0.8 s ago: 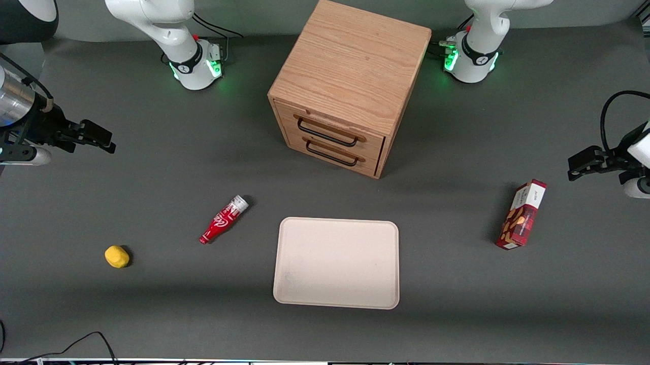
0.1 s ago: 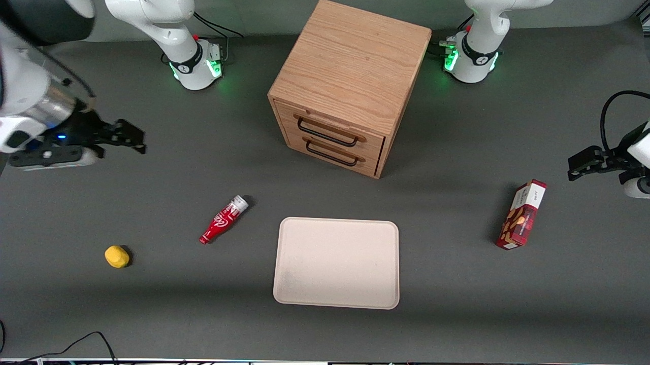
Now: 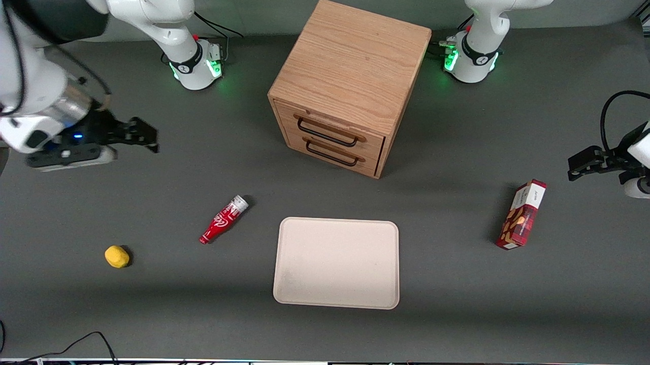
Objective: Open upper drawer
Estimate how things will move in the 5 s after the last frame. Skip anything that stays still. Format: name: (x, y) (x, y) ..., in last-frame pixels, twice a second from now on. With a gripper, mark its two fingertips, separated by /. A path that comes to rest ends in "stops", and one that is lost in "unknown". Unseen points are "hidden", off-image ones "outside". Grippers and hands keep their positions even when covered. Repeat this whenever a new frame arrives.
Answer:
wooden upper drawer with black handle: (343, 92) (343, 92) (343, 92) (343, 92) (342, 95) (340, 100) (338, 105) (330, 125) (322, 143) (315, 159) (312, 164)
gripper: (118, 156)/(157, 150) (214, 152)/(250, 133) (280, 153)/(309, 129) (306, 156)/(329, 131) (310, 162)/(330, 137) (311, 165)/(327, 138) (303, 183)/(318, 155) (287, 204)/(304, 176) (272, 222)/(290, 193) (262, 237)/(281, 207) (259, 242)/(281, 213)

